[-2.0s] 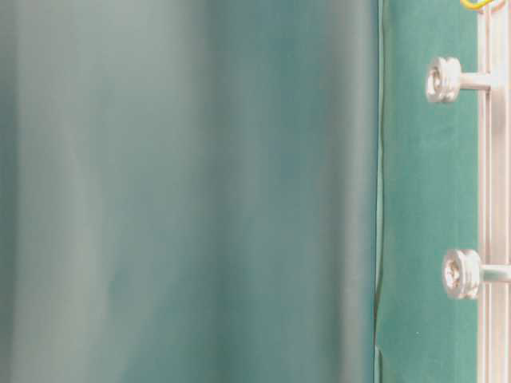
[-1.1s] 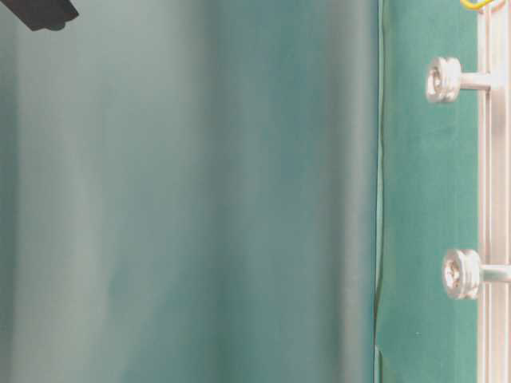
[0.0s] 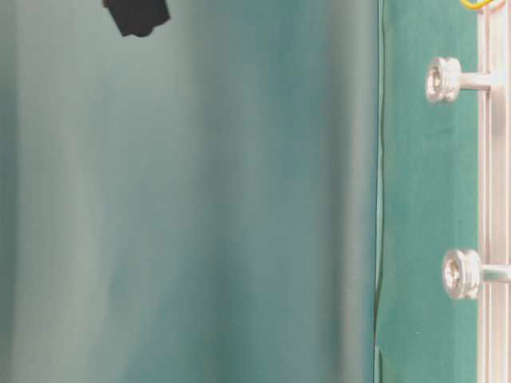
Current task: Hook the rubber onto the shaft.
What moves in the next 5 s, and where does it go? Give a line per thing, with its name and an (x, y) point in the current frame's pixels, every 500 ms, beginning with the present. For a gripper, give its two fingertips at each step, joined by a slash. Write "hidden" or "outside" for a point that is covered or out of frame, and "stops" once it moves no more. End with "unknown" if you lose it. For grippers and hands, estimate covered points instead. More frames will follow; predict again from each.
orange rubber ring: (477, 3) (477, 3) (477, 3) (477, 3) (477, 3) (478, 3) (477, 4) (467, 7) (409, 10) (323, 12) (314, 12)

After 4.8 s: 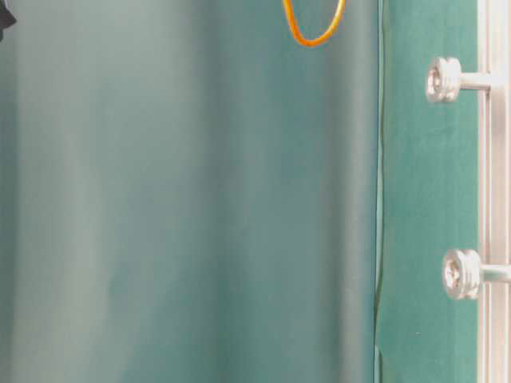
orange rubber ring: (313, 12) (316, 12) (312, 18) (302, 48) (295, 81) (309, 83) (329, 76) (349, 69) (373, 73) (398, 76) (401, 77)
robot's right gripper: outside outside outside (279, 4)/(277, 8) (271, 57)/(269, 60) (270, 57)/(269, 60) (271, 57)/(269, 60) (334, 43)/(331, 46) (382, 45)/(378, 48) (392, 52)/(388, 56) (392, 53)/(388, 57)

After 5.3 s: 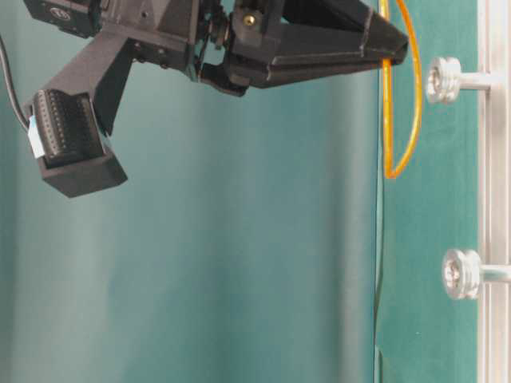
orange rubber ring: (402, 78) (414, 77) (422, 64) (438, 46) (445, 36) (448, 45) (450, 57) (452, 70) (441, 95) (431, 121) (423, 146)
robot's right gripper: (397, 53)/(393, 56) (410, 47)/(406, 51) (425, 28)/(421, 33) (456, 0)/(450, 6) outside outside (477, 53)/(474, 50) (472, 82)/(472, 75) (464, 109)/(464, 101) (416, 193)/(417, 185) (405, 254)/(406, 246)

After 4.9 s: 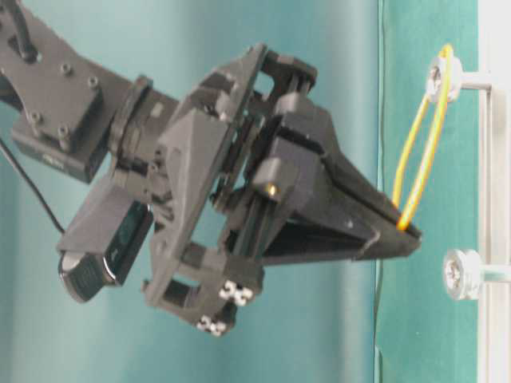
orange rubber ring: (422, 144) (424, 162) (425, 177) (433, 184) (439, 188) (434, 190) (443, 191) (451, 192) (455, 193) (462, 191) (465, 185)
robot's right gripper: (406, 249)/(406, 241) (404, 292)/(404, 284) (410, 311)/(411, 303) (423, 327)/(424, 320) (435, 336)/(436, 328) (428, 338)/(429, 330) (443, 341)/(444, 334) (461, 341)/(462, 333) (468, 344)/(469, 337) (485, 341)/(485, 333) (492, 304)/(492, 296)

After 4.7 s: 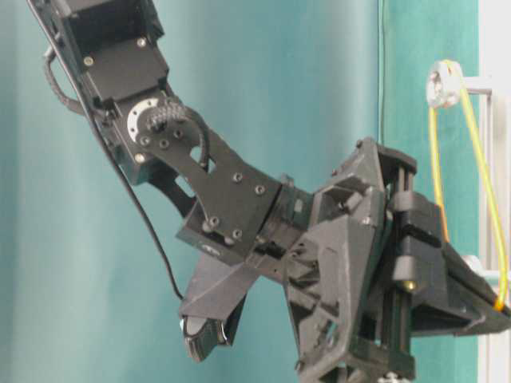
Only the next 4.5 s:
orange rubber ring: (465, 187) (465, 184) (463, 182) (461, 182) (461, 182) (456, 183) stops
robot's right gripper: (496, 331)/(495, 323) (485, 283)/(485, 276) (482, 254)/(482, 247) (480, 246)/(479, 240) (480, 257)/(478, 230) (483, 293)/(476, 194) (456, 288)/(450, 191) (339, 272)/(356, 181) (289, 250)/(313, 164) (300, 217)/(302, 154)

